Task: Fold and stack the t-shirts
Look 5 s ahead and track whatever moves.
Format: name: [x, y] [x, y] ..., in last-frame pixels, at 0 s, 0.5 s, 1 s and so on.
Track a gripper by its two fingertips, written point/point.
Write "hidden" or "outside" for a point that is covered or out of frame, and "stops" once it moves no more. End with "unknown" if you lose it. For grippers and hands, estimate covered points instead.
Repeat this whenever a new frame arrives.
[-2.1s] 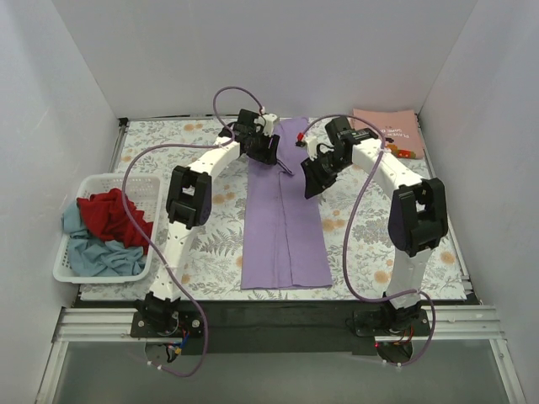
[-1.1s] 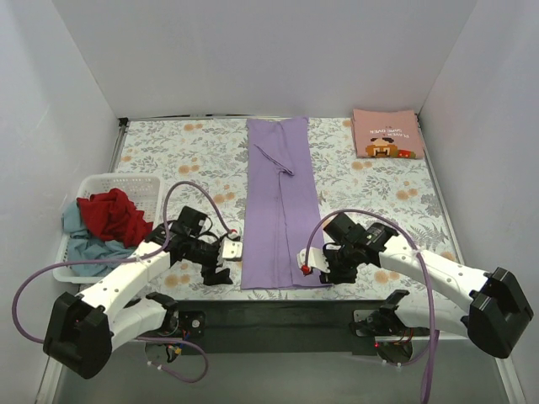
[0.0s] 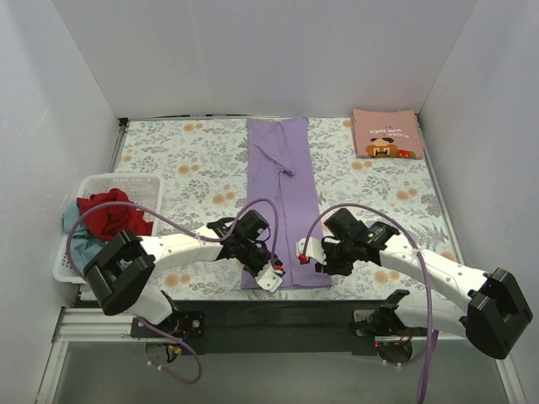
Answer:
robot's left gripper: [272, 280]/[270, 285] [270, 286]/[267, 291] [268, 289]/[268, 289] [264, 292]/[264, 292] [258, 298]/[258, 298] [260, 298]/[260, 298] [260, 297]/[260, 297] [260, 298]/[260, 298] [260, 298]/[260, 298] [261, 298]/[261, 298] [271, 298]/[271, 298]
robot's right gripper: [328, 273]/[327, 265] [333, 268]/[333, 260] [328, 267]/[329, 259] [303, 274]/[305, 268] [289, 279]/[292, 271] [289, 287]/[292, 280] [290, 283]/[290, 283] [281, 280]/[281, 280] [276, 282]/[276, 282] [278, 269]/[280, 264] [290, 252]/[296, 240]

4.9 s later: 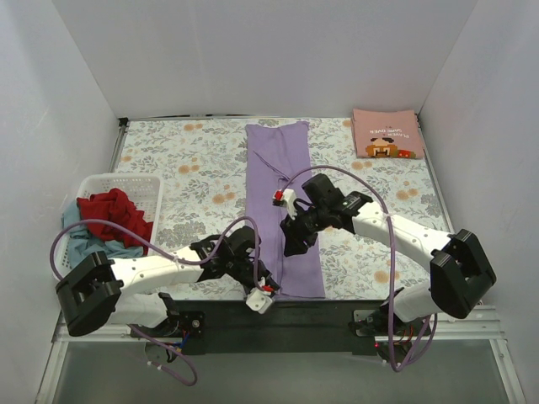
purple t-shirt: [282, 213] [282, 213] [282, 213] [281, 213] [280, 213] [280, 212] [280, 210] [280, 192] [280, 183] stops
robot's left gripper: [272, 296]/[272, 296] [273, 300]/[273, 300] [278, 294]/[276, 301] [252, 292]/[249, 301] [239, 306]/[237, 315] [245, 306]/[245, 306] [258, 286]/[258, 286] [264, 224]/[264, 224] [262, 189]/[262, 189] [259, 180]/[259, 180] [254, 174]/[256, 175]
robot's right gripper: [284, 253]/[288, 244] [298, 244]/[304, 231] [301, 245]/[307, 230] [324, 278]/[318, 257] [323, 297]/[316, 287] [314, 291]/[314, 291] [302, 271]/[302, 271] [307, 220]/[307, 220] [304, 186]/[304, 186] [303, 177]/[303, 177] [305, 177]/[305, 169]

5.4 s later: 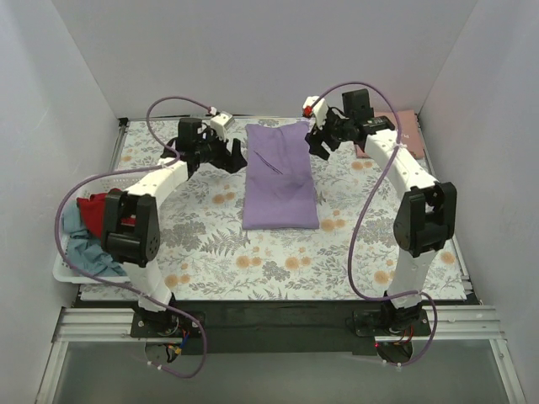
purple t-shirt: [280, 178] [280, 178] [280, 178] [280, 178] [280, 178] [280, 178] [277, 178] [277, 214] [277, 230] [276, 247] [275, 263]
robot's left gripper: [237, 163]/[252, 157] [276, 226]/[286, 209] [256, 231]/[264, 210] [251, 223]/[257, 227] [252, 234]/[255, 240] [254, 232]/[254, 232] [252, 225]/[252, 225] [247, 228]/[247, 228] [252, 206]/[252, 206] [249, 239]/[249, 239] [261, 235]/[267, 240]
robot's right gripper: [308, 151]/[319, 131] [284, 221]/[294, 217] [301, 222]/[310, 222] [313, 221]/[316, 200] [311, 234]/[311, 218] [311, 222]/[311, 222] [312, 211]/[312, 211] [307, 214]/[307, 214] [306, 205]/[306, 205] [306, 237]/[307, 234] [291, 208]/[292, 206]

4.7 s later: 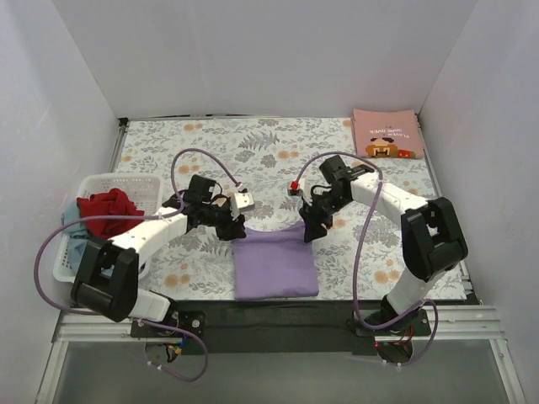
purple t-shirt: [275, 263] [275, 263] [275, 263] [275, 263] [275, 261] [275, 259] [275, 259] [275, 259] [276, 248] [279, 221] [280, 221]
robot's left gripper: [246, 238]/[249, 240] [264, 238]/[271, 244] [269, 238]/[270, 240] [272, 245]/[273, 245] [275, 235]/[275, 235] [269, 232]/[271, 234] [245, 217]/[255, 219] [238, 233]/[249, 234] [244, 225]/[244, 225] [233, 193]/[248, 187] [273, 248]/[284, 231]
robot's right gripper: [304, 241]/[306, 231] [288, 212]/[289, 211] [286, 211]/[287, 210] [275, 223]/[275, 223] [274, 235]/[274, 235] [280, 217]/[281, 216] [298, 206]/[303, 198] [307, 231]/[311, 224] [308, 212]/[308, 212] [306, 189]/[318, 179] [279, 236]/[288, 235]

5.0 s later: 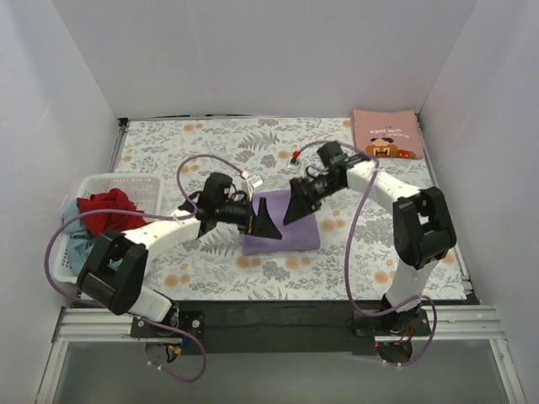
purple t-shirt: [280, 221] [280, 221] [280, 221] [280, 220] [278, 214] [278, 214] [278, 214] [277, 213] [276, 211] [278, 212] [289, 201]
robot's left gripper: [273, 240]/[285, 225] [264, 252]/[273, 230] [261, 214]/[270, 195] [268, 199]/[274, 179] [248, 189]/[255, 170] [257, 178]/[275, 188] [301, 245]/[307, 258] [316, 242]/[316, 242] [315, 229]/[315, 229] [317, 228]/[317, 228] [294, 214]/[311, 221]
robot's right gripper: [283, 222]/[292, 219] [293, 237]/[299, 246] [296, 193]/[302, 194] [290, 187]/[296, 193] [300, 164]/[310, 165] [324, 155]/[343, 143] [332, 198]/[349, 204] [331, 210]/[344, 221] [306, 210]/[316, 223] [299, 198]/[304, 207] [304, 176]/[304, 176]

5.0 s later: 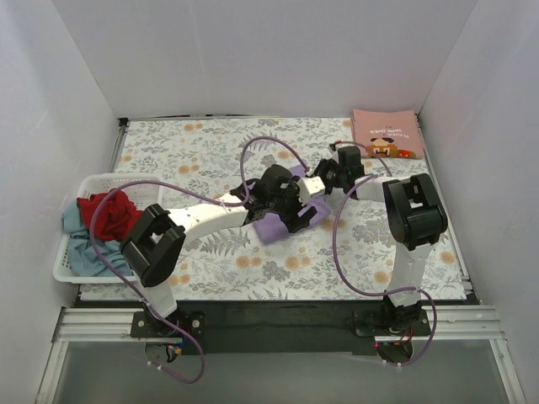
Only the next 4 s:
purple t-shirt: [287, 205] [325, 153] [337, 143] [348, 133] [358, 123] [367, 122] [371, 125] [375, 127] [380, 130]
robot's left gripper: [300, 216]/[316, 224] [273, 224]/[294, 229] [263, 233]/[284, 236] stops
robot's right gripper: [302, 185]/[302, 185] [336, 133]/[336, 132] [351, 116]/[351, 116] [357, 101]/[358, 101] [363, 90]/[364, 90] [374, 89]/[375, 88] [383, 91]/[383, 91] [396, 96]/[396, 95] [399, 111]/[417, 95]

